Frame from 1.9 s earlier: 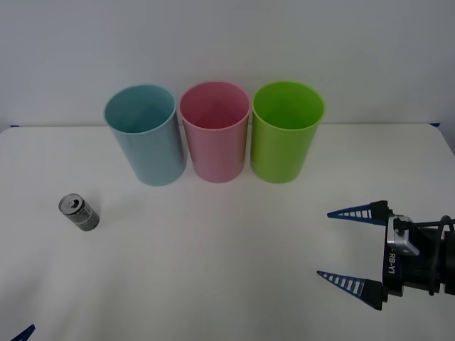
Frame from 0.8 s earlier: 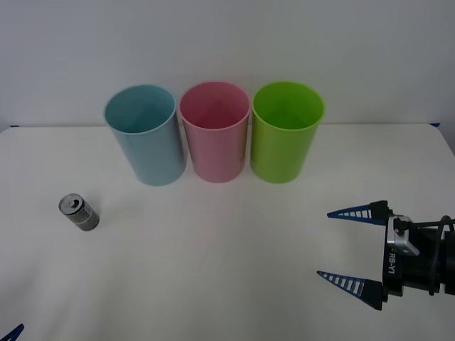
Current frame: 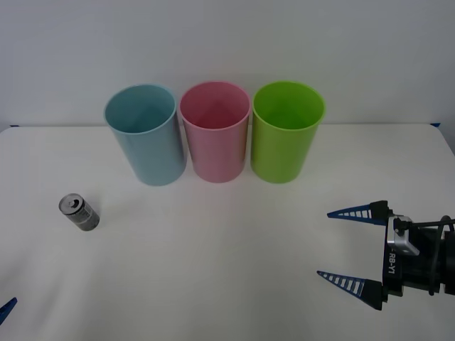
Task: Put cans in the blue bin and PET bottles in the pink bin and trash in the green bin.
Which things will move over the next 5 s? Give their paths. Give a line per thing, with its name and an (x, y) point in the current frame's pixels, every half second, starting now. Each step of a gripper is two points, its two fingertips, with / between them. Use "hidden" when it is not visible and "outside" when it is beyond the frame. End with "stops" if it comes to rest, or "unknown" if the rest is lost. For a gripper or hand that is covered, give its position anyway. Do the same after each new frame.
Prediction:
robot's left gripper: (11, 301)/outside (33, 273)/outside (50, 261)/(11, 240) (75, 244)/(38, 227) (90, 229)/(53, 214) (103, 217)/(67, 203) (106, 212)/(71, 199) (94, 207)/(83, 203) (91, 205)/(88, 204) (97, 206)/(94, 204) (91, 203)/(89, 201)

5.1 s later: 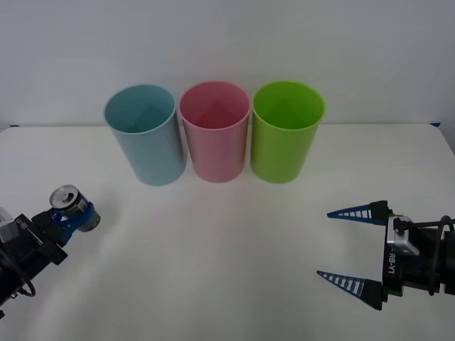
silver and black drink can: (75, 208) (57, 179) (38, 150) (29, 119) (41, 87) (55, 62) (80, 63) (99, 71) (112, 82) (117, 84) hidden
robot's left gripper: (87, 199)/(84, 197) (71, 176)/(68, 174) (40, 142)/(37, 140) (28, 102)/(25, 100) (38, 62)/(35, 60) (72, 46)/(69, 45) (97, 54)/(95, 53) (114, 62)/(112, 61) (125, 75)/(122, 74) (131, 80)/(122, 75) (144, 81)/(110, 65)

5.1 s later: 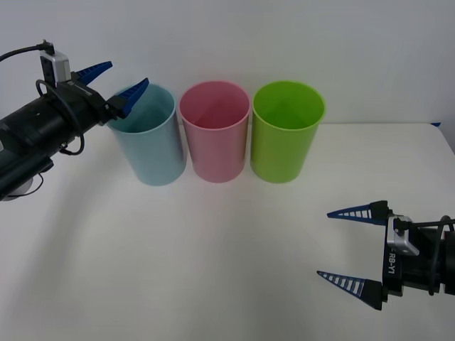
robot's left gripper: (144, 80)/(111, 64) (145, 73)/(111, 57) (120, 48)/(87, 30) (51, 51)/(21, 26) outside outside (8, 236)/outside (30, 276)/outside (41, 297)/(11, 259) (48, 308)/(19, 269) (48, 308)/(19, 269)

